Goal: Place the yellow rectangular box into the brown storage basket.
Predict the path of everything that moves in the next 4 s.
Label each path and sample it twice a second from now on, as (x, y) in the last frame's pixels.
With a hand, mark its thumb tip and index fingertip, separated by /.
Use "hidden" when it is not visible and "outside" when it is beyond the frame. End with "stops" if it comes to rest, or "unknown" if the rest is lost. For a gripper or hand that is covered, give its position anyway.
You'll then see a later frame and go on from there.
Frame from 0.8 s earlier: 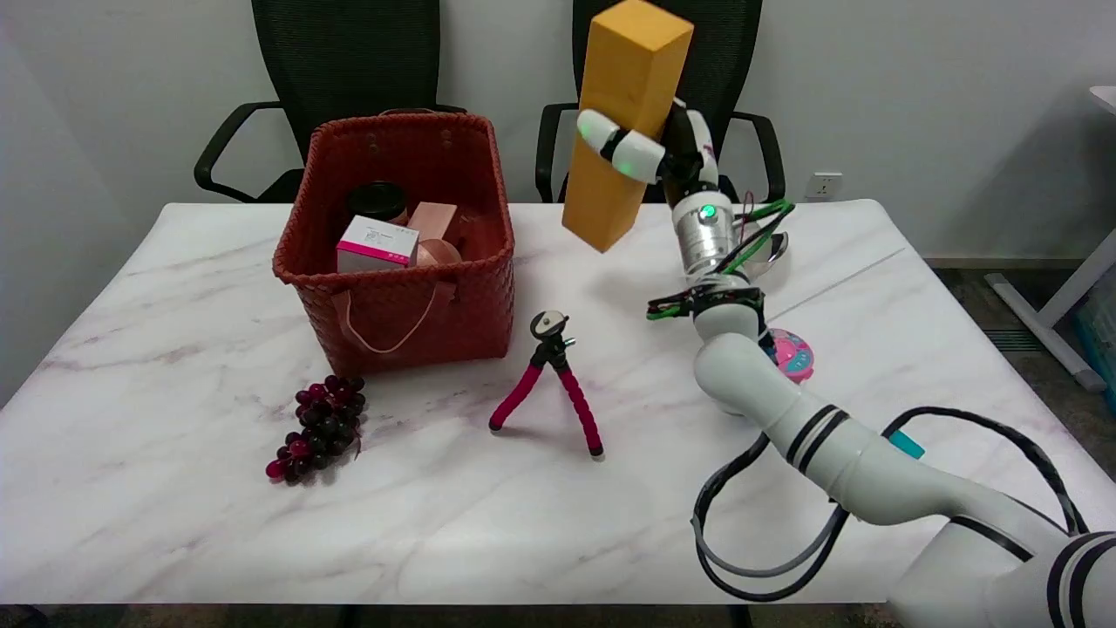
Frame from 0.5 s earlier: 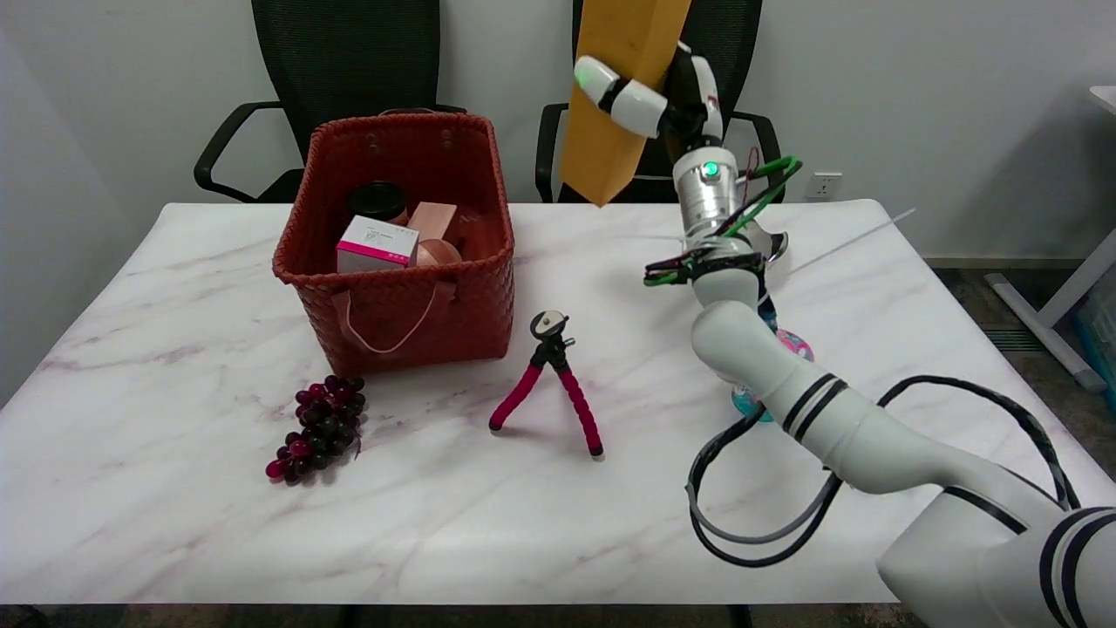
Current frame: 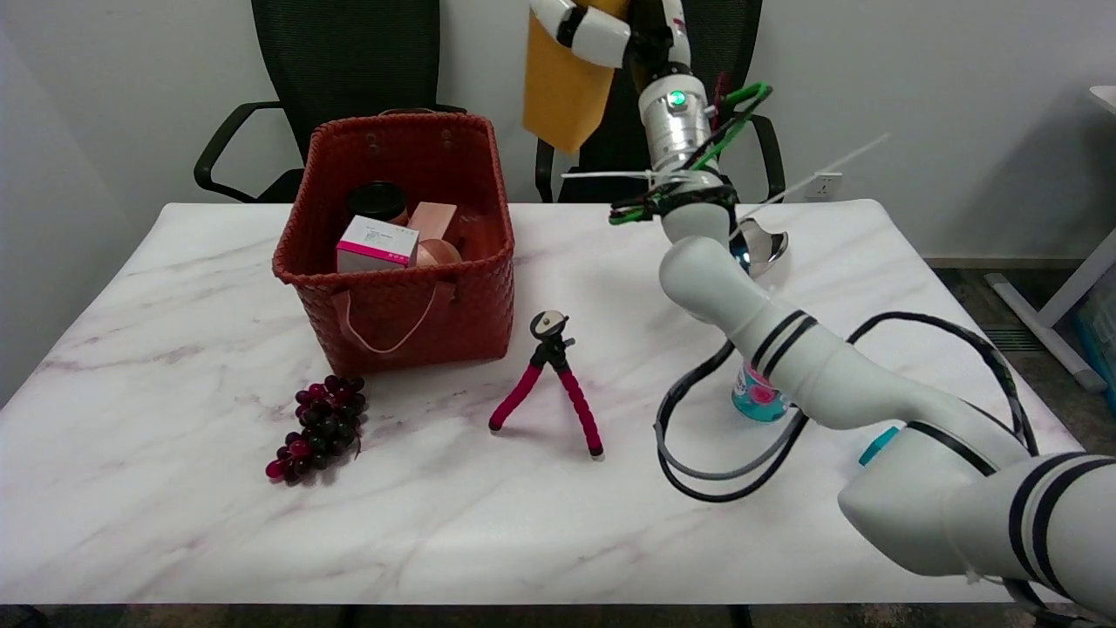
yellow rectangular box: (577, 23) (488, 31) (415, 51) (404, 116) (393, 147) (411, 155) (432, 172) (451, 192) (470, 211)
white five-fingered robot hand: (532, 0)/(593, 0) (438, 0)/(500, 0) (361, 10)/(423, 7) (354, 63)/(412, 43) (358, 59)/(437, 14) (392, 14)/(495, 0) (486, 27)/(607, 0) (594, 53)/(731, 0) (702, 80)/(856, 0)

